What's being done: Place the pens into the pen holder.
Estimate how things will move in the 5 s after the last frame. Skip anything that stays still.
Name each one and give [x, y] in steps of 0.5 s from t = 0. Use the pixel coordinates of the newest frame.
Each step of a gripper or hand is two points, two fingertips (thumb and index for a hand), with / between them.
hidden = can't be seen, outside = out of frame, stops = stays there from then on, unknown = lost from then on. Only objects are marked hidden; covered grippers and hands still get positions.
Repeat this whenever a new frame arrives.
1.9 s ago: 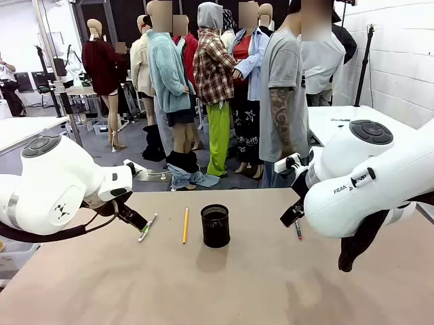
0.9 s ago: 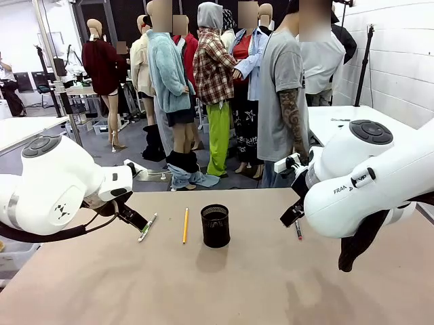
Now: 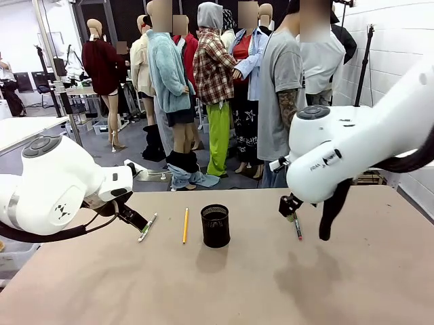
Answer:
red and black pen: [297, 225] [297, 225] [297, 225] [297, 225] [297, 225] [299, 227] [300, 227] [284, 211] [255, 182] [236, 176] [223, 187]
robot's right gripper: [313, 206]/[290, 219] [313, 212]/[288, 220] [318, 214]/[292, 221] [311, 215]/[286, 221] [310, 221]/[287, 227] [303, 225]/[293, 227] [302, 228]/[299, 228] [284, 212]/[281, 212] [253, 179]/[251, 179] [227, 175]/[226, 174] [204, 191]/[204, 192]

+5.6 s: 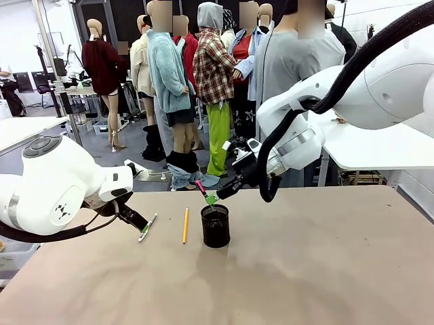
red and black pen: [207, 199] [209, 208] [210, 216] [212, 223] stops
orange pencil: hidden hidden hidden hidden [256, 103] [248, 108] [229, 107] [212, 108] [208, 107] [214, 111] [219, 116]
blue and black pen: hidden hidden hidden hidden hidden hidden hidden [208, 110] [210, 109] [216, 115] [220, 121]
hand on the left: outside outside outside outside [260, 95]/[265, 101] [253, 101]/[258, 107] [236, 103]/[244, 111] [220, 105]/[229, 113] [217, 104]/[225, 111] [222, 109]/[230, 116] [227, 105]/[227, 113]
hand on the right: [337, 119]/[342, 123] outside outside outside [256, 101]/[250, 108] [253, 116]/[249, 123] [263, 166]/[266, 173] [270, 185]/[274, 191] [269, 186]/[274, 192] [233, 128]/[226, 137] [224, 123]/[219, 133]
robot's left gripper: [145, 229]/[125, 217] [145, 229]/[125, 217] [145, 229]/[125, 217] [145, 229]/[125, 217] [145, 229]/[125, 216] [145, 229]/[125, 216] [145, 229]/[125, 216] [146, 229]/[126, 216] [148, 225]/[127, 214] [162, 224]/[140, 216] [159, 229]/[137, 222]
robot's right gripper: [207, 201]/[207, 202] [206, 209]/[205, 210] [207, 207]/[205, 211] [228, 180]/[225, 185] [288, 164]/[280, 171] [358, 196]/[343, 202] [356, 187]/[338, 190] [366, 192]/[337, 197] stops

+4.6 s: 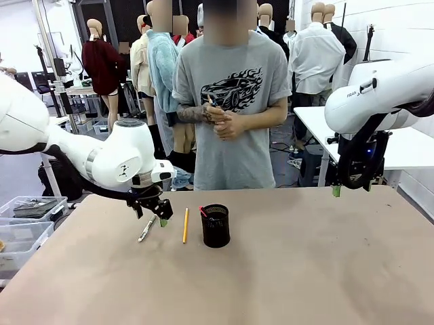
white pen: [148, 227] [148, 227] [148, 227] [148, 227] [149, 230] [160, 194] [172, 158] [178, 161] [200, 165] [216, 173] [217, 186]
orange pencil: [215, 112] [220, 116] [209, 155] [216, 200] [219, 224] stops
blue and black pen: [217, 116] [221, 123] [213, 166] [216, 208] [220, 221] stops
white-tipped pen: hidden hidden [211, 166] [214, 208] [218, 226] stops
hand on the left: [223, 110]/[231, 118] [229, 104]/[227, 112] [216, 140]/[215, 150] [223, 192]/[220, 198] [229, 183]/[214, 194] [208, 188]/[199, 196] [188, 192]/[183, 198] [183, 187]/[177, 194] [183, 187]/[178, 195] [186, 189]/[182, 196] [195, 191]/[190, 198]
hand on the right: [224, 113]/[214, 123] [224, 126]/[220, 136] [244, 152]/[243, 163] [252, 155]/[252, 166] [252, 156]/[250, 167] [258, 172]/[260, 181] [265, 189]/[271, 196] [259, 190]/[264, 197] [262, 189]/[267, 197] [267, 189]/[271, 196] [270, 189]/[275, 196]
robot's left gripper: [164, 226]/[141, 217] [158, 229]/[136, 222] [158, 230]/[138, 226] [153, 231]/[144, 229] [149, 231]/[146, 230] [146, 216]/[143, 215] [175, 159]/[173, 159] [182, 149]/[181, 148] [205, 156]/[204, 156] [222, 179]/[221, 178] [223, 195]/[222, 194]

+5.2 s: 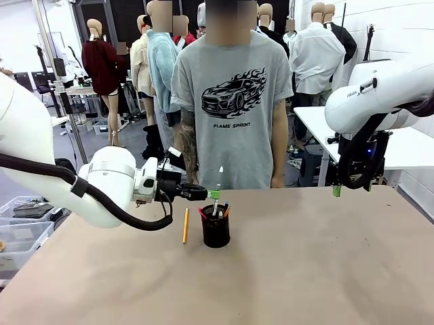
white pen: [218, 192] [217, 195] [217, 198] [218, 202] [218, 214] [214, 219] stops
robot's left gripper: [220, 195]/[219, 194] [219, 199]/[218, 198] [219, 203]/[218, 202] [220, 207]/[219, 206] [221, 208]/[218, 206] [218, 201]/[211, 196] [210, 165]/[204, 160] [186, 161]/[178, 155] [159, 182]/[146, 175] [159, 189]/[142, 184] [177, 203]/[158, 199]

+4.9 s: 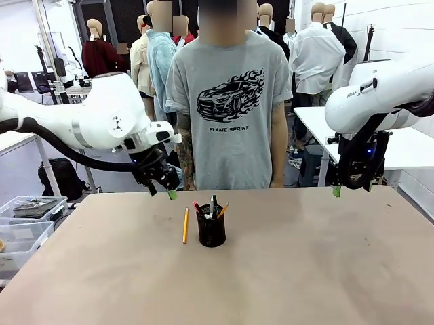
robot's left gripper: [175, 199]/[156, 195] [187, 219]/[167, 215] [187, 223]/[166, 220] [187, 229]/[166, 226] [190, 227]/[170, 224] [190, 231]/[169, 227] [189, 234]/[169, 230] [189, 236]/[168, 232] [187, 238]/[167, 234] [184, 237]/[172, 234] [179, 236]/[177, 235]

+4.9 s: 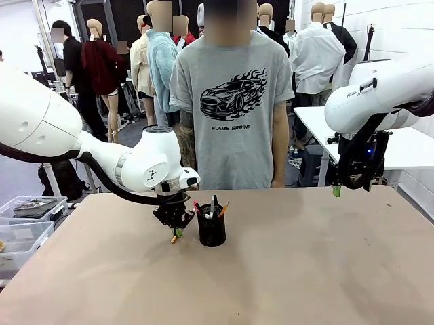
yellow pencil: [184, 227] [180, 221] [165, 197] [197, 161] [195, 158] [203, 160] [203, 159] [206, 161] [210, 170] [216, 183] [215, 185]
robot's left gripper: [180, 236]/[177, 235] [177, 233]/[176, 233] [163, 208]/[161, 208] [195, 174]/[193, 175] [193, 169]/[192, 169] [200, 177]/[200, 176] [201, 175]/[201, 175] [205, 176]/[204, 176] [211, 192]/[210, 191] [216, 199]/[216, 198] [214, 201]/[214, 200]

